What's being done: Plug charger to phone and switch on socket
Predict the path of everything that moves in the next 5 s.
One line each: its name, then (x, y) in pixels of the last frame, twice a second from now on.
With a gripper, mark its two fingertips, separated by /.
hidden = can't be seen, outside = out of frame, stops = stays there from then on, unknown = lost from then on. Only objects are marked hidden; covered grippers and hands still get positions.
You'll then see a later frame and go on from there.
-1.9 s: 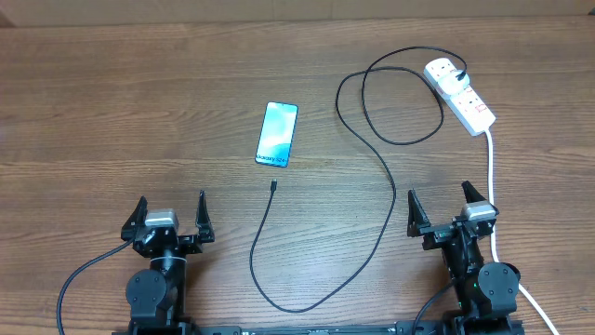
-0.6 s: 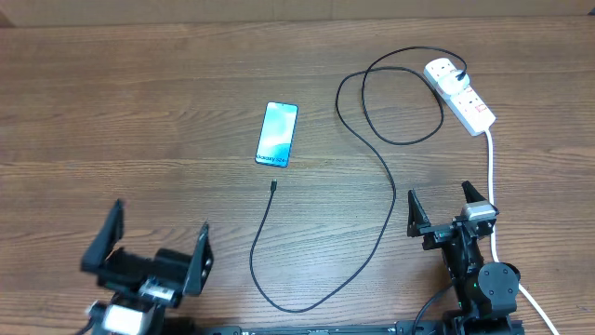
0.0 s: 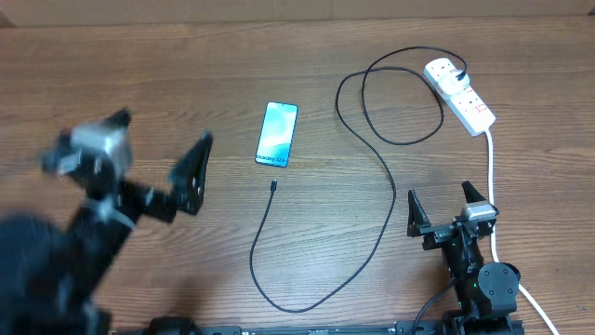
robot's left gripper: (130, 109)/(199, 128) (184, 100)/(239, 97) (201, 110)/(252, 102) (235, 128)/(279, 115) (243, 98)/(287, 90) (253, 114)/(295, 111) (255, 131)/(295, 135) (256, 137)/(293, 140) (256, 137)/(292, 140) (258, 137)/(287, 138) (258, 138)/(286, 140)

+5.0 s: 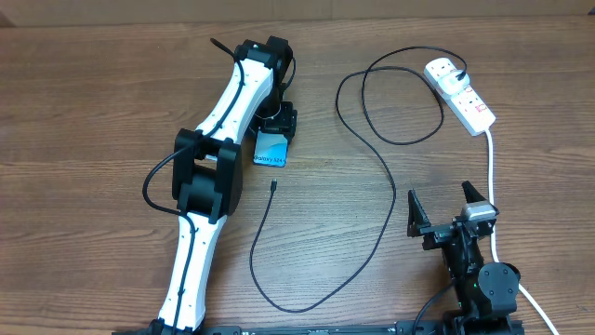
blue-screen smartphone: (273, 135) (273, 128) (283, 137) (286, 140) stops
robot's left gripper: (258, 138)/(286, 140) (257, 139)/(287, 137) (278, 135)/(306, 124) (252, 134)/(293, 129) (259, 139)/(299, 136) (263, 141)/(303, 137) (264, 140)/(304, 136) (265, 139)/(304, 135) (266, 142)/(301, 139) (269, 144)/(298, 141) (271, 150)/(298, 147)

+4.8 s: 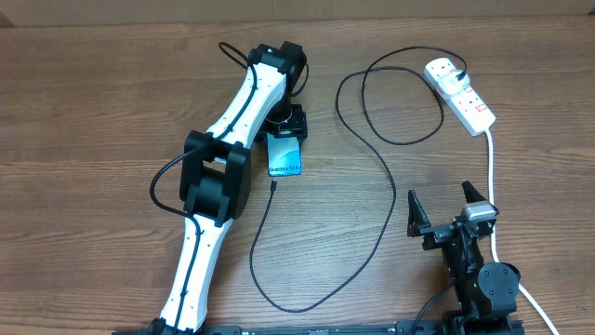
blue-screen smartphone: (284, 144) (289, 145) (295, 140) (300, 121) (301, 102) (304, 95) (307, 89) (318, 92) (325, 94) (330, 96) (332, 97)
robot's left gripper: (269, 146)/(297, 144) (278, 150)/(305, 145) (284, 147)/(309, 134) (293, 129)/(309, 107) (297, 113)/(305, 85) (302, 102)/(306, 72) (305, 101)/(308, 72) (317, 106)/(321, 77) (320, 108)/(325, 79) (329, 112)/(335, 83) (329, 112)/(334, 83)
robot's right gripper: (414, 192)/(463, 183) (414, 192)/(463, 183) (414, 192)/(463, 183) (414, 192)/(463, 183) (414, 192)/(463, 183) (396, 203)/(440, 177) (398, 196)/(436, 163) (349, 115)/(380, 111) (314, 114)/(357, 119) (326, 104)/(351, 110) (334, 108)/(346, 111)

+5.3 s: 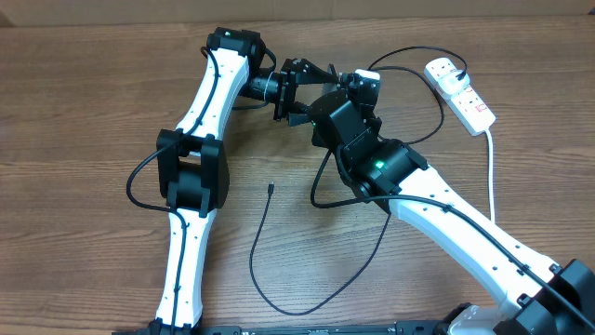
blue-screen smartphone: (332, 97) (337, 91) (342, 86) (340, 90) (338, 94) (333, 96) (331, 98) (334, 97) (329, 95) (281, 84) (229, 72)
robot's left gripper: (329, 112)/(335, 83) (328, 114)/(335, 81) (317, 105)/(321, 70) (317, 104)/(321, 73) (318, 97)/(320, 80) (318, 95)/(320, 82) (319, 98)/(321, 80) (322, 92)/(322, 92) (318, 92)/(318, 92) (297, 100)/(297, 100) (240, 66)/(240, 66)
robot's right gripper: (337, 110)/(342, 111) (339, 111)/(339, 111) (344, 96)/(344, 96) (334, 103)/(334, 103) (330, 108)/(330, 108) (326, 109)/(326, 109) (324, 111)/(323, 111) (325, 102)/(324, 109) (319, 90)/(331, 124) (365, 148)/(412, 171) (361, 155)/(410, 173)

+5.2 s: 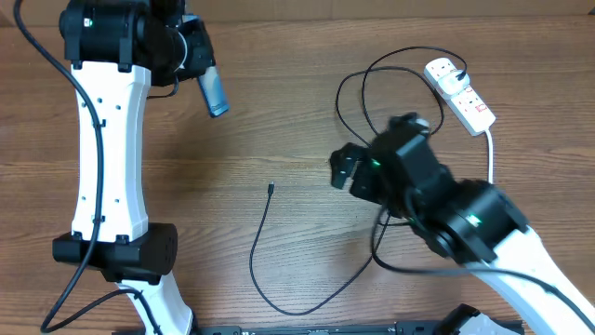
blue-screen smartphone: (205, 67) (199, 73) (193, 78) (187, 82) (183, 85) stops
robot's left gripper: (202, 63)/(202, 63) (193, 71)/(194, 71) (186, 71)/(186, 71) (183, 73)/(183, 73) (177, 76)/(177, 76) stops
robot's right gripper: (336, 160)/(383, 176) (295, 162)/(340, 177) (281, 187)/(318, 194) (277, 180)/(308, 185) (268, 195)/(292, 198) (263, 187)/(288, 190) (269, 189)/(286, 191) (268, 188)/(282, 190) (273, 193)/(280, 194) (273, 195)/(277, 196) (274, 196)/(274, 196)

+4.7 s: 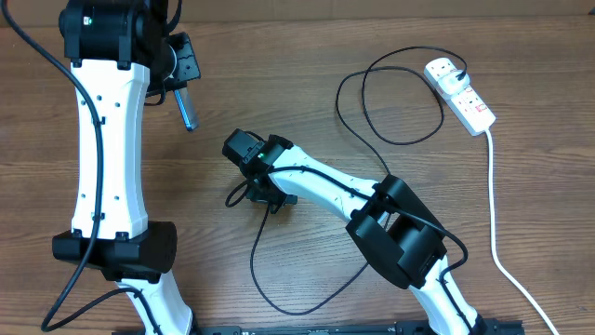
blue-screen smartphone: (180, 88) (181, 87) (207, 57) (226, 42) (239, 48) (246, 58) (242, 63) (190, 78) (154, 94) (133, 100) (104, 104)
black charger cable: (376, 152) (376, 152) (374, 146) (371, 144) (368, 142) stops
robot's left gripper: (175, 79)/(176, 79) (176, 79)/(176, 79) (208, 51)/(208, 51) (226, 23)/(226, 23) (232, 41)/(232, 41) (243, 51)/(243, 51) (247, 54)/(247, 54) (180, 79)/(180, 79) (149, 88)/(149, 88) (117, 95)/(117, 95) (100, 99)/(101, 99)
robot's right gripper: (273, 196)/(276, 196) (277, 196)/(277, 196) (277, 153)/(277, 153) (270, 150)/(270, 150) (261, 144)/(261, 144) (260, 149)/(260, 149) (262, 154)/(262, 154) (283, 151)/(306, 151) (252, 160)/(286, 160) (228, 210)/(248, 206) (233, 230)/(249, 226)

